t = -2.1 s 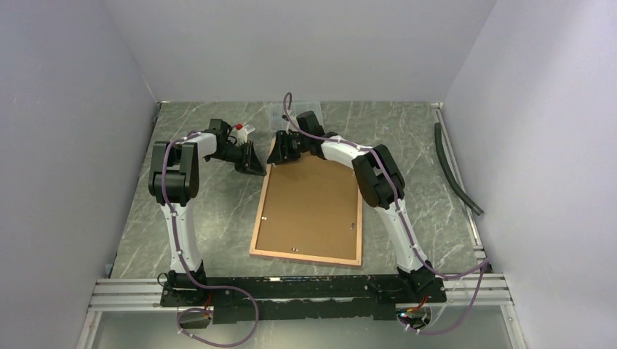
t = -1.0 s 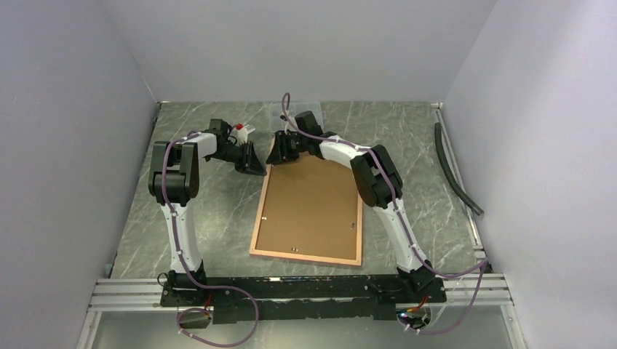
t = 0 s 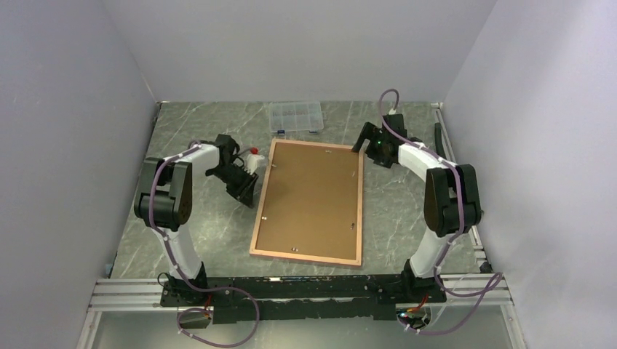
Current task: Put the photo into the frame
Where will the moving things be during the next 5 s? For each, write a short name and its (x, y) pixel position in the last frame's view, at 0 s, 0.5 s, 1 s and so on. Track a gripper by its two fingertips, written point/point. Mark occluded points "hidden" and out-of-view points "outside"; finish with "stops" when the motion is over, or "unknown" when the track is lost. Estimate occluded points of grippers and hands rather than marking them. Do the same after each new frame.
wooden picture frame: (312, 200) (310, 199) (299, 206) (288, 213) (288, 213) (290, 213) (299, 212) (308, 211) stops
robot's left gripper: (250, 204)/(253, 207) (260, 223)/(262, 226) (275, 247)/(276, 250) (287, 236)/(288, 241) (230, 157)/(235, 160) (217, 181)/(221, 181) (222, 190)/(225, 191) (232, 202)/(234, 202) (229, 192)/(234, 193) (243, 196)/(247, 195) (247, 197)/(248, 196)
robot's right gripper: (352, 150)/(374, 161) (336, 147)/(354, 159) (300, 145)/(319, 153) (275, 144)/(295, 151) (327, 171)/(350, 180) (336, 213)/(358, 224) (342, 214)/(364, 226) (351, 183)/(371, 198) (359, 167)/(380, 181) (284, 183)/(304, 187) (252, 188)/(270, 191)

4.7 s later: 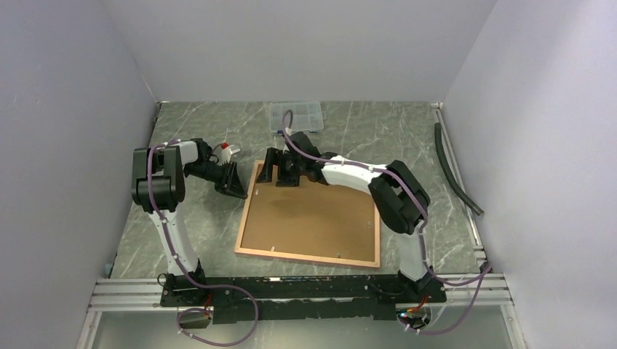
wooden picture frame: (312, 211) (312, 211) (312, 211) (312, 211) (312, 211) (312, 211) (312, 211) (312, 211) (313, 212) (307, 210) (297, 206)
robot's left gripper: (245, 197)/(248, 196) (247, 197)/(249, 197) (247, 197)/(248, 197) (248, 197)/(248, 196) (248, 197)/(248, 196) (247, 197)/(248, 196) (246, 197)/(247, 197) (233, 208)/(234, 208) (239, 223)/(240, 224) (240, 235)/(241, 236) (251, 239)/(252, 244)
robot's right gripper: (258, 181)/(276, 184) (249, 190)/(266, 193) (244, 188)/(260, 192) (242, 188)/(257, 192) (241, 188)/(255, 192) (240, 188)/(255, 192) (241, 187)/(256, 192) (343, 151)/(364, 163) (372, 181)/(392, 196) (345, 160)/(365, 173) (326, 152)/(348, 162)

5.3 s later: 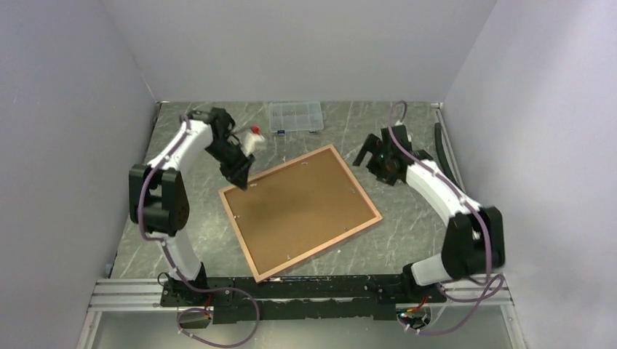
robot's left gripper: (244, 186)/(247, 190) (223, 175)/(227, 176) (232, 195)/(234, 196) (237, 217)/(238, 218) (247, 212)/(249, 213) (245, 207)/(248, 209) (251, 211)/(253, 212) stops
robot's right gripper: (354, 164)/(377, 178) (347, 222)/(367, 238) (345, 206)/(364, 224) (347, 183)/(365, 201) (350, 165)/(368, 182) (287, 197)/(310, 199) (247, 218)/(268, 212) (239, 231)/(258, 221) (239, 232)/(257, 224) (244, 234)/(262, 226) (241, 229)/(259, 221)

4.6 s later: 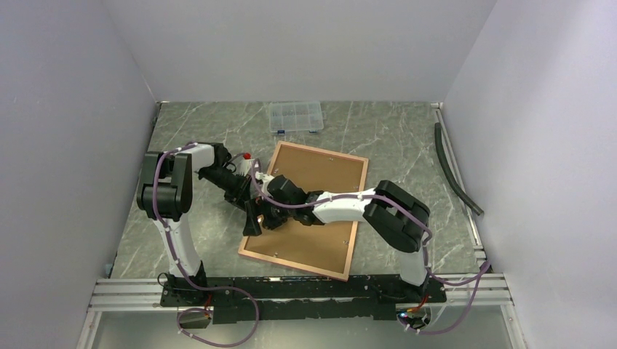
robot's left gripper: (252, 212)/(253, 213) (252, 212)/(253, 213) (252, 213)/(253, 213) (252, 213)/(252, 213) (248, 214)/(249, 214) (248, 213)/(249, 213) (249, 211)/(250, 212) (249, 211)/(250, 211) (250, 211)/(251, 211) (249, 212)/(250, 212) (242, 222)/(243, 223)
robot's right gripper: (244, 233)/(263, 224) (240, 228)/(258, 221) (239, 227)/(257, 220) (239, 225)/(257, 219) (242, 225)/(258, 219) (252, 217)/(269, 211) (245, 214)/(261, 210) (242, 218)/(258, 213) (242, 219)/(257, 215) (246, 212)/(264, 209) (340, 165)/(363, 174)

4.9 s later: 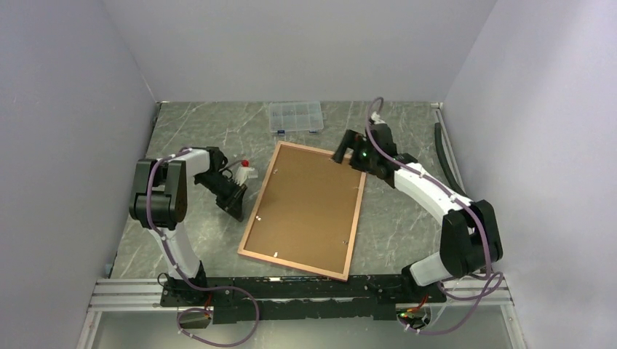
robot's left gripper: (241, 219)/(242, 220) (249, 233)/(250, 234) (258, 232)/(258, 233) (248, 187)/(251, 187) (255, 189)/(257, 189) (256, 191)/(257, 190) (256, 193)/(257, 192) (256, 193)/(257, 192) (256, 193)/(257, 192) (255, 193)/(257, 192) (245, 192)/(247, 192)
robot's right gripper: (333, 158)/(356, 166) (339, 181)/(361, 191) (334, 167)/(357, 176) (286, 173)/(309, 176) (260, 182)/(280, 186) (251, 177)/(269, 183) (249, 177)/(266, 183) (248, 176)/(264, 183) (247, 176)/(263, 183) (246, 177)/(262, 184) (297, 157)/(315, 166)

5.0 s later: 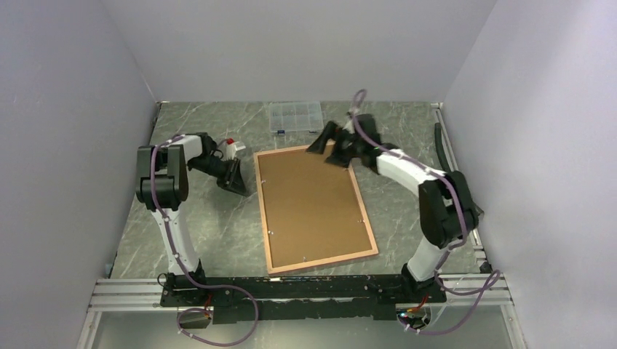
wooden picture frame: (310, 202) (310, 202) (305, 205) (297, 205) (295, 202) (295, 203) (300, 205) (307, 207) stops
robot's left gripper: (247, 194)/(249, 194) (255, 219)/(257, 220) (260, 238)/(261, 240) (264, 250)/(265, 251) (250, 184)/(253, 187) (228, 168)/(231, 168) (235, 192)/(236, 192) (235, 205)/(237, 205) (239, 194)/(243, 193) (243, 197)/(244, 196) (236, 190)/(241, 188)
robot's right gripper: (306, 152)/(324, 161) (344, 153)/(362, 167) (312, 149)/(332, 158) (279, 148)/(299, 153) (332, 157)/(355, 166) (345, 213)/(367, 226) (351, 193)/(370, 207) (358, 170)/(379, 184) (302, 177)/(323, 184) (251, 180)/(270, 185) (249, 183)/(267, 189)

